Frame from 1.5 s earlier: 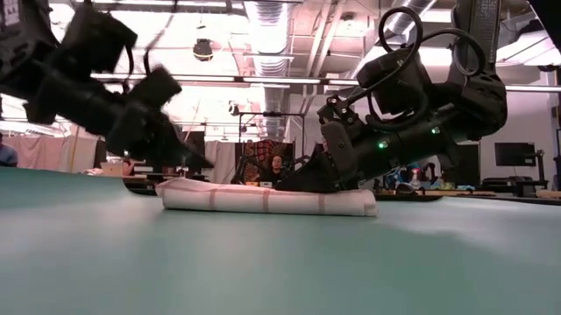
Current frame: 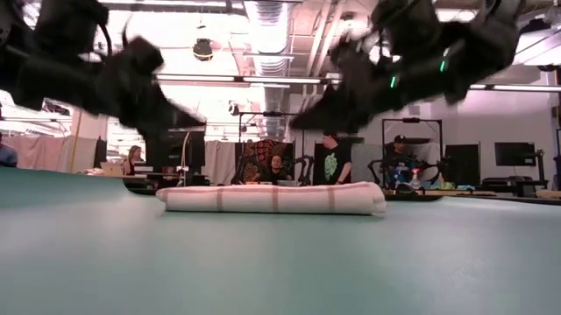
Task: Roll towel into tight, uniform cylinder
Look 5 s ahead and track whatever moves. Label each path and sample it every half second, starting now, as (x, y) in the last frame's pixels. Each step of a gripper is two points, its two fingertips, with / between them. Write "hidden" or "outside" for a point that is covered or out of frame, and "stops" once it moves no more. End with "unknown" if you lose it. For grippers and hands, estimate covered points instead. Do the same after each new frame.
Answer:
left gripper: (204, 124)/(202, 122) (169, 60)/(167, 56) (138, 16)/(136, 13) (133, 47)/(131, 44) (126, 45)/(124, 42) (127, 52)/(125, 49) (133, 77)/(131, 73) (134, 81)/(132, 78) stops
right gripper: (289, 126)/(292, 122) (366, 67)/(369, 62) (434, 29)/(437, 25) (443, 68)/(446, 64) (441, 79)/(444, 75) stops

